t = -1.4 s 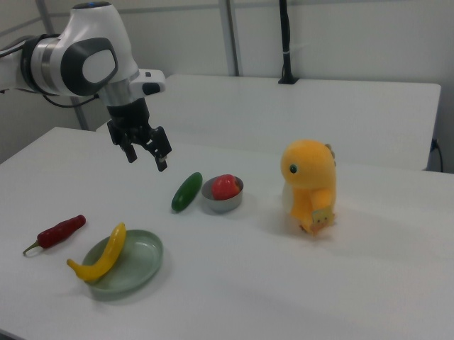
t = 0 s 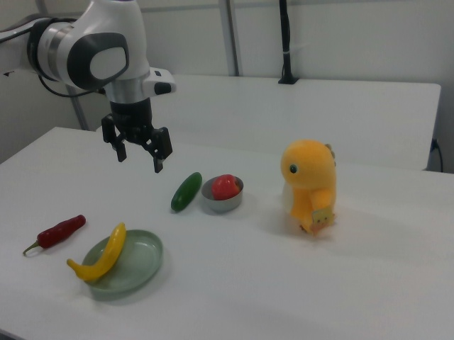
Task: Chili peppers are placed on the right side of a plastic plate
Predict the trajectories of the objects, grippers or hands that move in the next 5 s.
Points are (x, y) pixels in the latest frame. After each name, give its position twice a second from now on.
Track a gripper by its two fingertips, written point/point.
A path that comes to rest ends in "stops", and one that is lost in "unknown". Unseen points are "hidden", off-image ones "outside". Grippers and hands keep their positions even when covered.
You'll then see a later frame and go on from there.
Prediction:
red chili pepper: (59, 233) (59, 233) (59, 233) (59, 233) (59, 233) (59, 233) (59, 233) (58, 231) (76, 213) (103, 213) (127, 228)
gripper: (159, 170)/(126, 161) (130, 170)/(101, 159) (95, 176)/(73, 163) (73, 206)/(54, 193) (79, 228)/(61, 217) (74, 227)/(56, 216) (69, 237)/(54, 229) (66, 238)/(57, 233) (82, 217)/(73, 212) (113, 219)/(101, 217) (157, 226)/(142, 226)

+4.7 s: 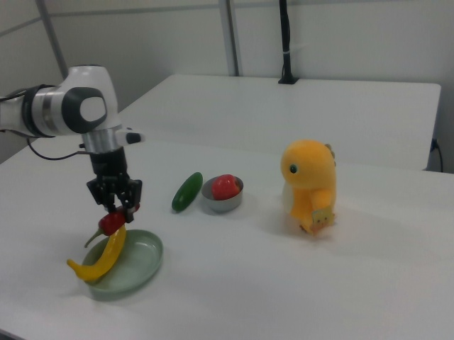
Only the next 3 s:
red chili pepper: (116, 220) (136, 235) (157, 250) (175, 263) (177, 265) stops
gripper: (131, 221)/(117, 221) (169, 234)/(154, 234) (188, 259)/(173, 258) (192, 262)/(173, 262) (200, 239)/(170, 238) (175, 178)/(150, 171) (149, 160)/(125, 150)

